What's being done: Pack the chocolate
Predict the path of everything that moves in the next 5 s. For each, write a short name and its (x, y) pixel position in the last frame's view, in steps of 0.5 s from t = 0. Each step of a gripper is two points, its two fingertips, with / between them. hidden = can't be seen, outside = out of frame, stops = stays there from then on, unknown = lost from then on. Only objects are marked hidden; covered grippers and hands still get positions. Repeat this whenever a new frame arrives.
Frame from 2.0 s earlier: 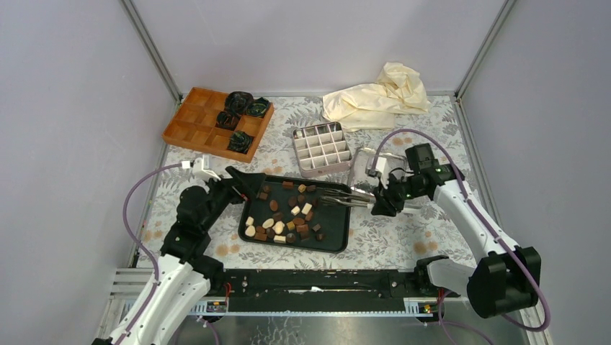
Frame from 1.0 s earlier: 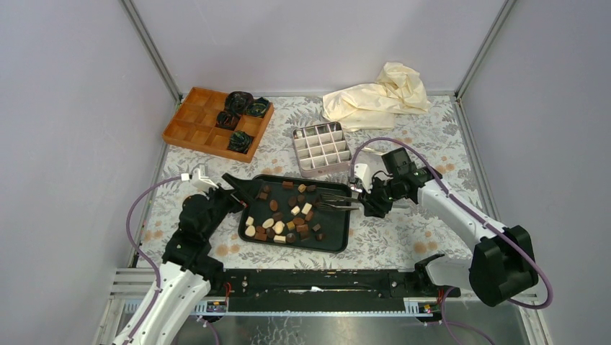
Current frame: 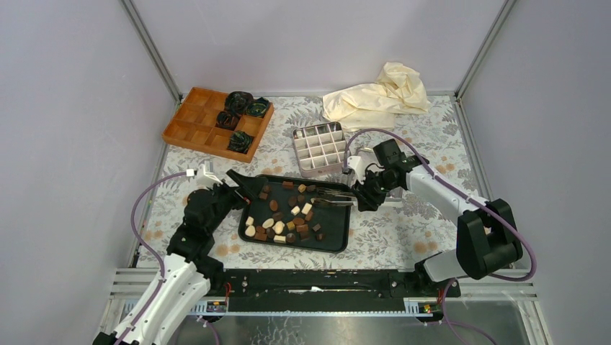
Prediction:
metal tongs: (357, 198) (358, 197) (360, 195) (362, 193) (367, 188) (372, 185) (376, 185) stops
dark chocolate piece: (319, 200) (320, 196) (320, 192) (321, 187) (325, 177) (332, 170) (337, 167) stops
robot's left gripper: (253, 188)/(269, 180) (255, 186)/(270, 179) (255, 186)/(270, 179) (255, 186)/(270, 179) (260, 189)/(274, 180) (276, 167)/(283, 163) (291, 150)/(299, 147) (295, 156)/(299, 154) (295, 157)/(300, 155) stops
robot's right gripper: (359, 210)/(363, 200) (358, 210)/(361, 201) (358, 207)/(361, 200) (362, 202)/(365, 195) (366, 197)/(370, 191) (372, 193)/(376, 188) (375, 193)/(380, 188) stops

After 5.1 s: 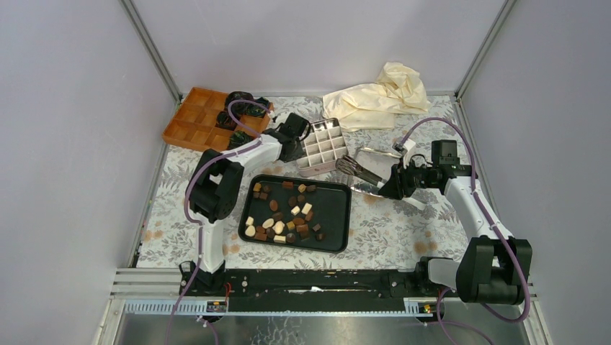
metal tongs: (379, 185) (381, 173) (381, 161) (383, 160) (384, 162) (384, 163) (366, 156) (346, 148) (339, 146) (338, 146) (342, 159)
tin box with white dividers: (320, 147) (314, 134) (318, 133) (320, 135) (322, 144) (323, 151) stops
dark chocolate piece: (341, 165) (339, 150) (339, 136) (341, 134) (342, 136) (343, 138) (326, 141) (307, 142) (301, 142) (301, 143) (301, 147)
robot's left gripper: (296, 157)/(296, 157) (288, 147)/(288, 147) (290, 143)/(290, 143) (293, 148)/(293, 148) (295, 157)/(295, 157) (294, 159)/(303, 157) (265, 158)/(287, 150) (254, 189)/(273, 182) (255, 190)/(274, 182) (257, 191)/(275, 183) (265, 184)/(280, 176)
robot's right gripper: (379, 192)/(383, 187) (379, 182)/(383, 177) (381, 171)/(385, 165) (382, 170)/(386, 164) (382, 171)/(386, 166) (383, 172)/(387, 167) (365, 166)/(369, 161) (342, 157)/(346, 151) (338, 156)/(342, 150) (337, 156)/(342, 149) (340, 161)/(346, 153)

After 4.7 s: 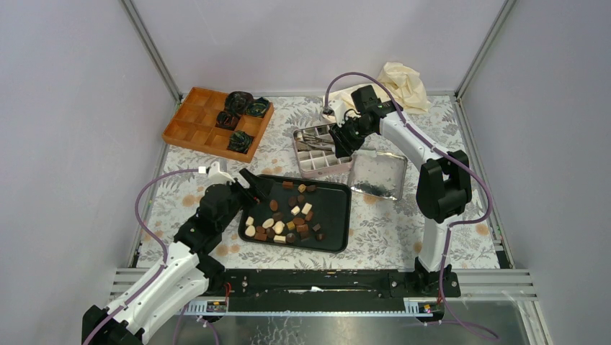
metal tongs: (338, 146) (345, 165) (356, 190) (364, 209) (364, 216) (360, 215) (358, 214) (357, 213) (355, 212) (357, 212) (359, 215)
robot's left gripper: (258, 191)/(276, 183) (268, 187)/(282, 180) (274, 195)/(288, 187) (275, 196)/(289, 187) stops
robot's right gripper: (336, 156)/(342, 149) (348, 175)/(352, 166) (366, 224)/(367, 213) (372, 223)/(370, 213) (372, 221)/(370, 212) (366, 221)/(363, 211) (364, 217)/(361, 206) (361, 218)/(357, 208) (361, 215)/(359, 206) (364, 217)/(362, 205) (366, 219)/(364, 207)

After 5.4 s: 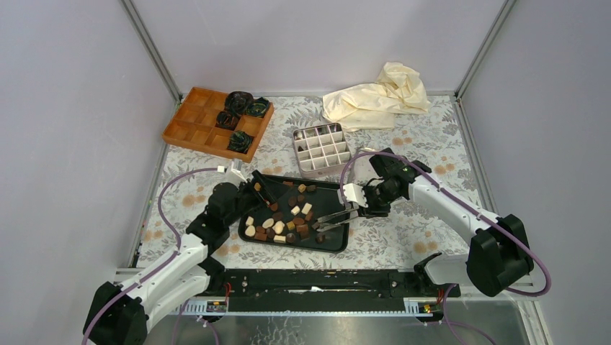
metal tongs: (358, 214) (356, 214) (354, 213) (361, 213) (369, 202) (373, 200) (375, 199) (376, 185) (376, 167) (374, 152) (367, 148)
tin box with white dividers: (322, 151) (322, 151) (322, 151) (322, 151) (322, 151) (322, 151) (320, 148) (317, 142) (313, 136) (317, 139) (322, 152)
brown square chocolate: (316, 226) (315, 226) (314, 225) (316, 215) (323, 197) (325, 190) (327, 187) (327, 170) (326, 150) (325, 137) (326, 136)
robot's left gripper: (279, 196)/(292, 189) (281, 196)/(293, 189) (283, 197)/(295, 190) (288, 194)/(300, 186) (290, 173)/(301, 166) (295, 158)/(303, 155) (297, 155)/(297, 155) (289, 149)/(289, 149) (282, 140)/(282, 140) (290, 146)/(290, 146) (296, 157)/(296, 157)
robot's right gripper: (367, 218)/(364, 208) (364, 219)/(361, 210) (363, 217)/(361, 209) (366, 220)/(367, 212) (374, 213)/(376, 206) (375, 211)/(377, 204) (376, 209)/(378, 203) (378, 194)/(381, 188) (380, 170)/(382, 164) (376, 163)/(379, 157) (369, 158)/(373, 153)

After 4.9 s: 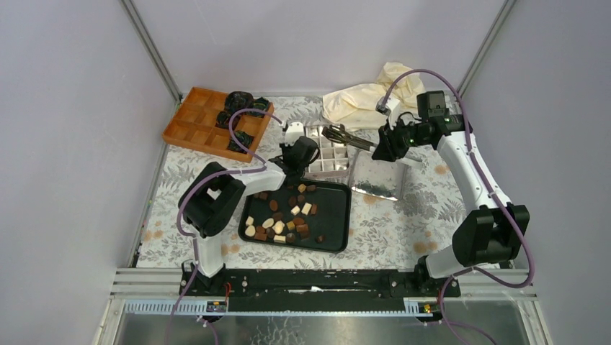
metal tongs: (371, 147) (360, 150) (357, 148) (354, 146) (353, 148) (356, 171) (364, 202) (361, 211) (356, 212) (362, 203) (366, 197)
brown square chocolate: (328, 132) (321, 143) (319, 143) (317, 143) (316, 144) stops
brown oval chocolate: (313, 208) (313, 208) (313, 208) (313, 208) (313, 208) (313, 208) (313, 208) (313, 208) (313, 208) (318, 200) (322, 195)
robot's left gripper: (296, 156)/(296, 156) (293, 156)/(300, 154) (278, 156)/(297, 153) (273, 192)/(290, 187) (275, 190)/(291, 184) (274, 189)/(291, 183) (277, 195)/(292, 190) stops
robot's right gripper: (372, 157)/(376, 152) (359, 156)/(363, 152) (354, 156)/(358, 152) (354, 156)/(358, 152) (353, 153)/(358, 148) (357, 180)/(360, 173) (369, 220)/(370, 212) (367, 220)/(368, 212) (357, 223)/(358, 217) (367, 210)/(370, 204) (371, 207)/(375, 199)

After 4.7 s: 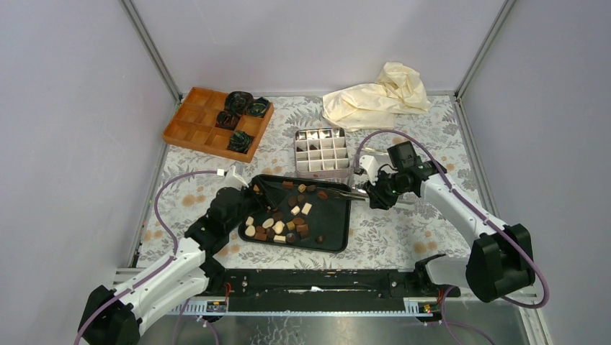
metal tongs: (367, 198) (366, 195) (362, 194) (365, 189) (374, 174) (382, 160) (380, 157) (378, 153) (376, 150) stops
brown oval chocolate: (322, 195) (322, 195) (322, 194) (325, 186) (331, 166) (336, 149) (336, 145) (335, 141) stops
robot's left gripper: (277, 199)/(290, 194) (278, 199)/(292, 193) (279, 200)/(293, 194) (282, 198)/(296, 192) (282, 173)/(296, 168) (279, 162)/(293, 158) (289, 152)/(300, 150) (293, 149)/(299, 148) (291, 153)/(298, 152) (294, 154)/(299, 154) (299, 155)/(299, 155)
robot's right gripper: (371, 207)/(373, 201) (369, 206)/(374, 197) (364, 205)/(368, 197) (364, 202)/(367, 196) (377, 187)/(379, 181) (382, 168)/(386, 163) (379, 159)/(382, 155) stops

